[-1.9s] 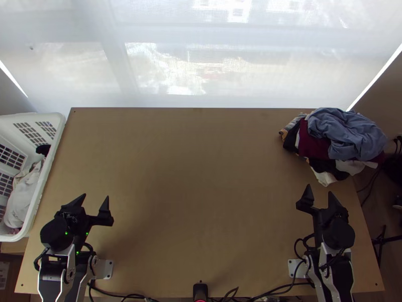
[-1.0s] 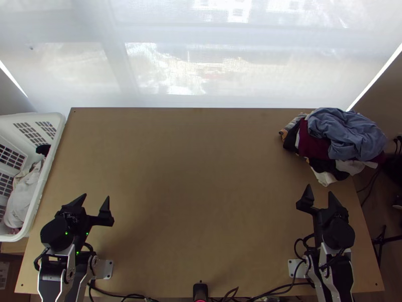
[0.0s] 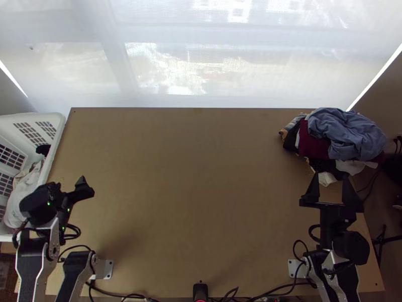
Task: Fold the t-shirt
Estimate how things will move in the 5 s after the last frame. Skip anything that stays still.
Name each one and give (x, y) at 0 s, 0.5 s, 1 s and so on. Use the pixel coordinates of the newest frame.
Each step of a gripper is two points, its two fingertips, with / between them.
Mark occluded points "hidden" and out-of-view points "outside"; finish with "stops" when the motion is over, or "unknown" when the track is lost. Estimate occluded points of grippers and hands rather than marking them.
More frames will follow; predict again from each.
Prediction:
white t-shirt: (23, 195) (23, 195) (23, 195) (23, 195) (23, 195) (22, 189) (22, 160) (41, 125) (106, 146) (170, 167) (189, 175)
robot's left gripper: (62, 184)/(87, 177) (17, 169)/(39, 152) (6, 180)/(26, 165) (14, 189)/(30, 176) (25, 194)/(37, 185) (17, 179)/(17, 178) outside (41, 81)/(41, 81) (151, 116)/(151, 117) (222, 169)/(222, 169) (226, 170)/(242, 189)
robot's right gripper: (315, 170)/(344, 173) (299, 148)/(330, 147) (294, 146)/(325, 141) (287, 162)/(316, 151) (284, 166)/(311, 154) (283, 167)/(310, 155) (284, 169)/(311, 156) (291, 176)/(319, 164) (294, 177)/(323, 165) (300, 177)/(330, 167) (294, 180)/(322, 169)

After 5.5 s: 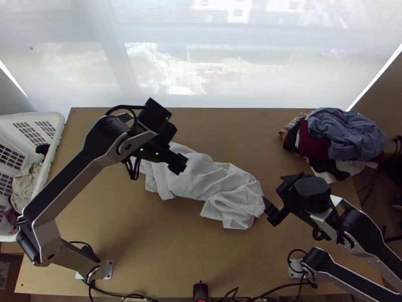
white t-shirt: (196, 180) (196, 180) (196, 180) (195, 179) (194, 177) (193, 176) (193, 175) (193, 175) (193, 173) (195, 171) (198, 167)
robot's left gripper: (164, 154)/(185, 167) (119, 163)/(141, 171) (111, 172)/(134, 179) (108, 175)/(130, 181) (107, 177)/(129, 183) (111, 181)/(133, 188) (138, 194)/(155, 206) (155, 191)/(170, 203) (164, 190)/(164, 190) (154, 175)/(154, 175) (123, 147)/(123, 147)
robot's right gripper: (260, 198)/(280, 177) (237, 231)/(245, 207) (224, 239)/(230, 219) (222, 240)/(228, 223) (226, 216)/(226, 215) (233, 194)/(233, 194) (239, 175)/(239, 175) (244, 169)/(244, 168) (246, 166)/(246, 166) (253, 160)/(253, 160) (276, 140)/(276, 139)

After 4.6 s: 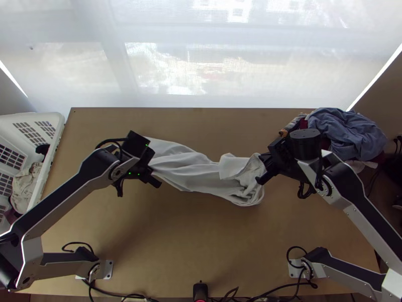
white t-shirt: (196, 171) (199, 166) (185, 139) (173, 112) (168, 112) (193, 150) (200, 163) (193, 161) (189, 164) stops
robot's left gripper: (149, 172)/(149, 172) (116, 140)/(117, 140) (82, 103)/(83, 103) (9, 51)/(10, 52) outside (19, 68)/(20, 69) (126, 111)/(126, 111) (127, 109)/(128, 109) (125, 111)/(126, 111) (125, 114)/(125, 114) (121, 117)/(122, 117)
robot's right gripper: (257, 157)/(257, 157) (280, 134)/(280, 134) (307, 95)/(307, 95) (351, 49)/(352, 48) outside (393, 55)/(394, 55) (281, 74)/(282, 73) (256, 74)/(256, 74) (232, 104)/(249, 94) (184, 166)/(196, 144) (151, 207)/(156, 182)

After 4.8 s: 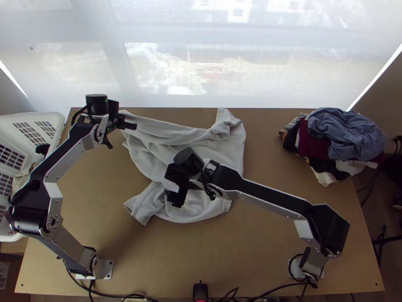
white t-shirt: (187, 165) (187, 165) (186, 165) (187, 163) (189, 160) (197, 159) (209, 160) (216, 161) stops
robot's left gripper: (121, 116)/(122, 116) (122, 118)/(122, 118) (119, 119)/(119, 119) (113, 118)/(113, 118) (110, 116)/(111, 116) (118, 118)/(118, 118) (130, 117)/(131, 117) (149, 101)/(151, 102) (155, 118)/(172, 128) (156, 154)/(170, 167) (165, 159)/(178, 170)
robot's right gripper: (162, 192)/(170, 168) (141, 227)/(143, 201) (139, 222)/(140, 212) (154, 205)/(154, 205) (208, 197)/(208, 196) (251, 181)/(252, 181) (274, 165)/(274, 165) (278, 165)/(278, 165) (275, 167)/(275, 167) stops

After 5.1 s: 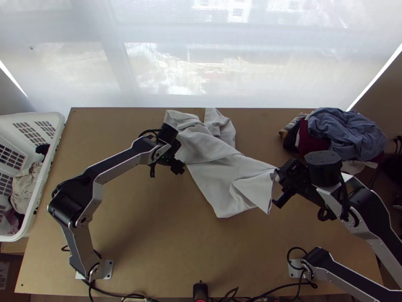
white t-shirt: (219, 162) (220, 162) (220, 158) (209, 149) (188, 141) (182, 151) (177, 154) (182, 160) (191, 161) (197, 161) (201, 164)
robot's left gripper: (167, 158)/(179, 168) (175, 159)/(176, 159) (167, 132)/(167, 132) (130, 93)/(130, 93) (86, 83)/(86, 83) (58, 97)/(58, 97) outside outside outside outside outside
robot's right gripper: (275, 169)/(275, 169) (276, 169)/(276, 169) (281, 159)/(281, 159) (294, 144)/(294, 144) (312, 125)/(313, 125) (327, 123)/(327, 123) (383, 107)/(384, 106) outside outside stops

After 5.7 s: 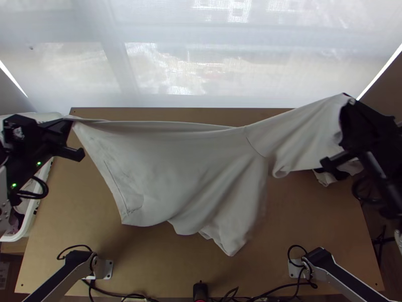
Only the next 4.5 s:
white t-shirt: (206, 169) (190, 165) (184, 162) (183, 163) (182, 166) (182, 167) (182, 167) (181, 167) stops
robot's left gripper: (74, 118)/(74, 118) (108, 102)/(108, 102) (113, 95)/(113, 95) (117, 109)/(129, 111) (109, 148)/(121, 151) (125, 181)/(136, 184) (137, 187)/(145, 189) (134, 176)/(134, 176) (102, 171)/(108, 173) (94, 185)/(112, 192)
robot's right gripper: (337, 90)/(337, 89) (256, 70)/(256, 70) (235, 70)/(235, 70) (225, 83)/(239, 76) (226, 97)/(248, 87) (235, 135)/(256, 121) (243, 160)/(263, 143) (244, 164)/(264, 146) (240, 169)/(259, 151) (238, 178)/(257, 158)

